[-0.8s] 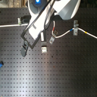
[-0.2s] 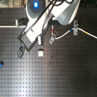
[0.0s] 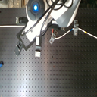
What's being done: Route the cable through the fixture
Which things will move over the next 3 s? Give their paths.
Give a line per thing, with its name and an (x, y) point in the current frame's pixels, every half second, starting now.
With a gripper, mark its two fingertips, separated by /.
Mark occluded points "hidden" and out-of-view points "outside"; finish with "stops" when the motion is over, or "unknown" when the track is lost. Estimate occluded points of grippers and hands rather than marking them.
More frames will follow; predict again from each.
white cable with colored bands: (51, 27) (50, 26) (49, 27) (49, 28) (49, 28) (48, 28) (48, 27)
robot's right gripper: (42, 30)/(42, 29) (38, 28)/(39, 28) (37, 29)/(37, 29) (38, 31)/(39, 31) (37, 29)/(38, 29) (35, 27)/(35, 27) (34, 24)/(35, 24)

